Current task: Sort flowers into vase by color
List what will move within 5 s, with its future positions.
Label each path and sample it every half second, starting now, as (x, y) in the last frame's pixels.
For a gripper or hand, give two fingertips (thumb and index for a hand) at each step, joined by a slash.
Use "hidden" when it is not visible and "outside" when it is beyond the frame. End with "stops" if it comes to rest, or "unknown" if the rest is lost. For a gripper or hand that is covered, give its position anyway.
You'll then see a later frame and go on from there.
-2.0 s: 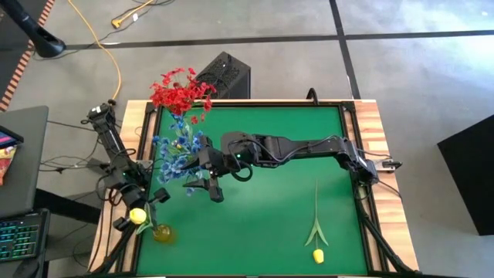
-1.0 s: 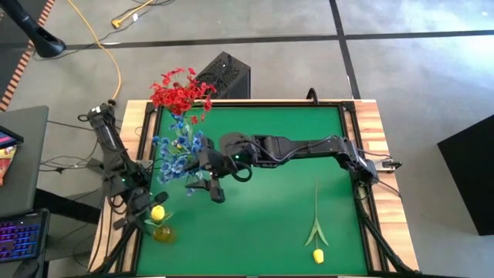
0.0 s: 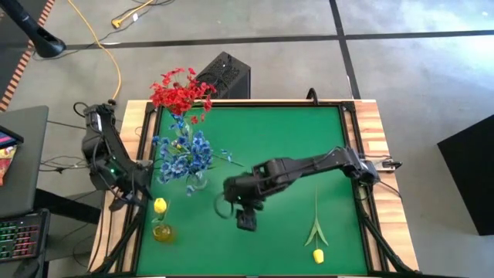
yellow tulip: (316, 229) (316, 229) (316, 229) (316, 229) (314, 228) (283, 232) (249, 231) (210, 224) (198, 219) (180, 218) (177, 219)
robot's left gripper: (152, 202)/(147, 210) (157, 197)/(152, 205) (159, 195)/(155, 203) (163, 190)/(159, 198) (162, 191)/(158, 199) (162, 191)/(158, 199) (161, 196)/(156, 204) (165, 190)/(160, 199) (167, 181)/(164, 190) stops
robot's right gripper: (237, 218)/(239, 204) (279, 239)/(283, 225) (316, 238)/(306, 229) (326, 216)/(315, 210) (317, 217)/(312, 215) (299, 223)/(299, 222) (264, 221)/(264, 221) (211, 227)/(210, 226) (183, 229)/(182, 229) (169, 227)/(169, 227) (169, 224)/(169, 224)

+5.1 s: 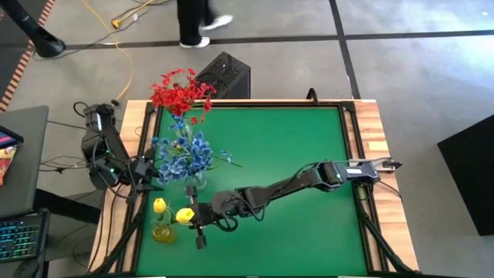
yellow tulip: (205, 152) (205, 152) (205, 152) (205, 152) (205, 152) (205, 152) (205, 152) (205, 152) (205, 152) (212, 151) (218, 150)
robot's right gripper: (169, 224)/(169, 224) (170, 226)/(170, 226) (171, 226)/(170, 225) (174, 227)/(173, 220) (197, 225)/(195, 212) (246, 198)/(246, 188) (249, 179)/(251, 171) (238, 167)/(242, 161) (236, 169)/(240, 163) (241, 173)/(241, 173) (242, 183)/(243, 182)

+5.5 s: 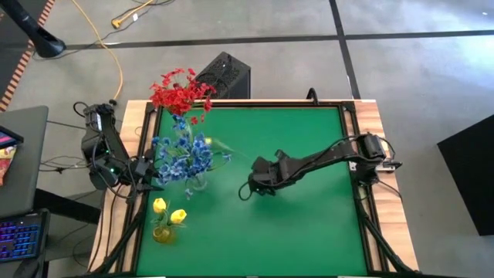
yellow tulip: (225, 149) (246, 141) (259, 120) (223, 122) (162, 140) (126, 148) (122, 146) (123, 146) (120, 144) (110, 147) (101, 157)
hand on the right: outside outside outside outside outside outside outside outside (438, 17)/(440, 23) (422, 40)/(423, 47) (388, 58)/(389, 65)
robot's left gripper: (167, 181)/(164, 190) (161, 188)/(157, 196) (150, 174)/(145, 182) (143, 162)/(136, 173) (153, 168)/(148, 179) (159, 156)/(158, 168) (159, 153)/(156, 165) (162, 150)/(160, 161) (160, 156)/(160, 156) (161, 159)/(161, 159) (134, 178)/(134, 178)
robot's right gripper: (264, 169)/(264, 168) (281, 174)/(282, 174) (283, 169)/(283, 168) (254, 171)/(254, 171) (209, 176)/(209, 175) (190, 176)/(190, 175) (190, 173)/(190, 172) (191, 173)/(191, 172) (190, 172)/(190, 171) (189, 176)/(191, 169) (196, 192)/(199, 173)

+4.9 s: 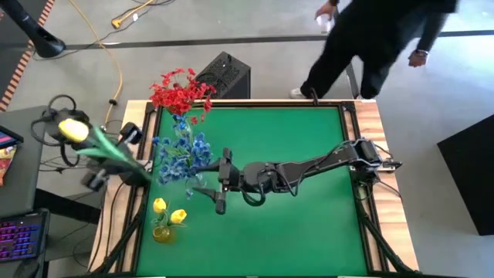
yellow tulip: (102, 148) (96, 191) (115, 212) (124, 215) (131, 220) (146, 226) (154, 226) (163, 233) stops
black cable: hidden hidden hidden hidden (178, 77) (167, 71) (193, 81) (203, 83) stops
hand on the left: (330, 19)/(316, 19) (296, 20)/(282, 19) outside outside outside outside outside outside (215, 18)/(202, 22) (221, 11)/(211, 14) (228, 2)/(222, 4)
hand on the right: (408, 59)/(410, 66) (305, 56)/(303, 65) (214, 90)/(211, 96) outside (176, 73)/(173, 80) (172, 64)/(169, 72) (198, 79)/(195, 86) (216, 83)/(215, 90) (235, 50)/(235, 56) (251, 28)/(251, 35) (262, 17)/(262, 24)
robot's left gripper: (144, 167)/(144, 168) (120, 206)/(120, 206) (131, 223)/(131, 223) (142, 225)/(142, 225) (146, 224)/(146, 224) (152, 229)/(152, 229) (155, 227)/(153, 229) (149, 227)/(141, 231) (157, 199)/(153, 204) (168, 188)/(166, 192) (178, 175)/(178, 179)
robot's right gripper: (193, 188)/(196, 169) (201, 208)/(202, 188) (204, 210)/(206, 191) (205, 210)/(207, 191) (205, 210)/(207, 190) (205, 210)/(207, 190) (204, 207)/(207, 188) (204, 205)/(206, 186) (216, 196)/(219, 178) (240, 179)/(244, 163) (258, 166)/(263, 153)

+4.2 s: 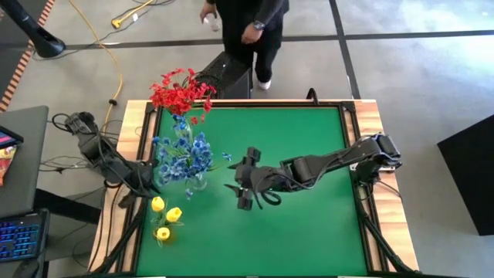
hand on the left: (215, 18)/(202, 22) (224, 7)/(217, 9) outside outside outside outside outside outside outside outside outside
hand on the right: (243, 36)/(243, 42) (256, 23)/(257, 29) outside outside outside outside outside outside outside outside outside
robot's left gripper: (160, 195)/(158, 199) (172, 183)/(171, 187) (179, 171)/(179, 174) (184, 164)/(184, 165) (186, 168)/(186, 168) (189, 170)/(189, 170) (191, 179)/(191, 179) stops
robot's right gripper: (224, 187)/(227, 170) (249, 171)/(254, 157) (263, 166)/(267, 153) (268, 167)/(271, 154) (268, 166)/(270, 155) (268, 158)/(269, 155) (274, 155)/(274, 155) (278, 156)/(278, 155) (285, 155)/(285, 155) (286, 153)/(286, 153) (294, 149)/(294, 149)

